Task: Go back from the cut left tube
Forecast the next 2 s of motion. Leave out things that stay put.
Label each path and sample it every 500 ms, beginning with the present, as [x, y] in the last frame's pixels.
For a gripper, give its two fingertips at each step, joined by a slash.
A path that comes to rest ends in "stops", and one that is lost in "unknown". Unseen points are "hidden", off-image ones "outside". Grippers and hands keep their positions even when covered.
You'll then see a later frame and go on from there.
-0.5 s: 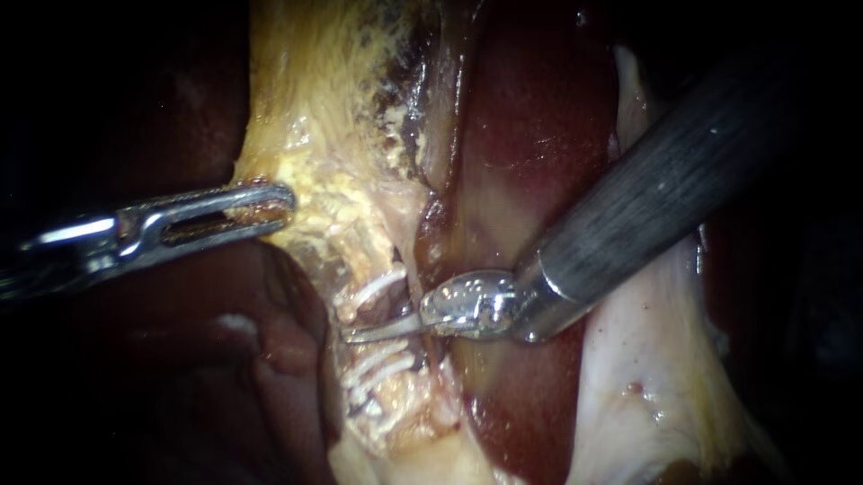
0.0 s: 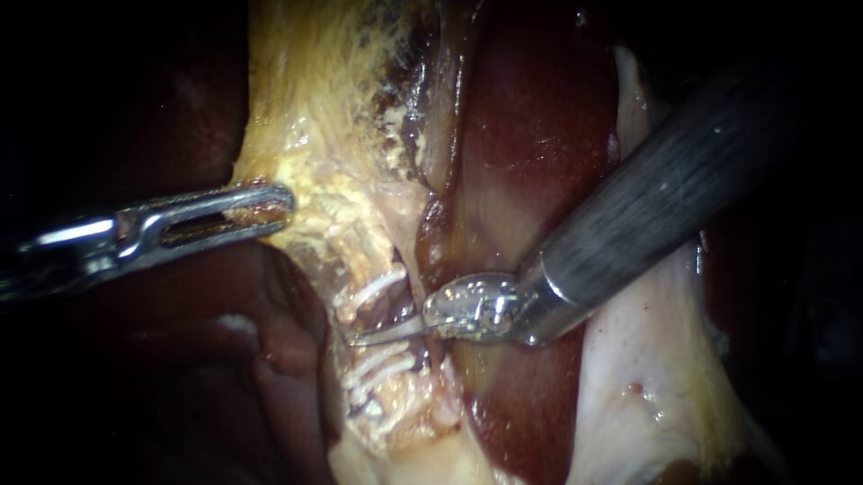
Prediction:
left gripper: [295, 206]/[290, 194] [294, 206]/[289, 194] [291, 206]/[286, 194] [305, 199]/[299, 189] [313, 195]/[306, 186]
right gripper: [345, 338]/[348, 344] [347, 335]/[351, 356] [378, 325]/[395, 381] [462, 271]/[479, 337] [512, 238]/[529, 310]

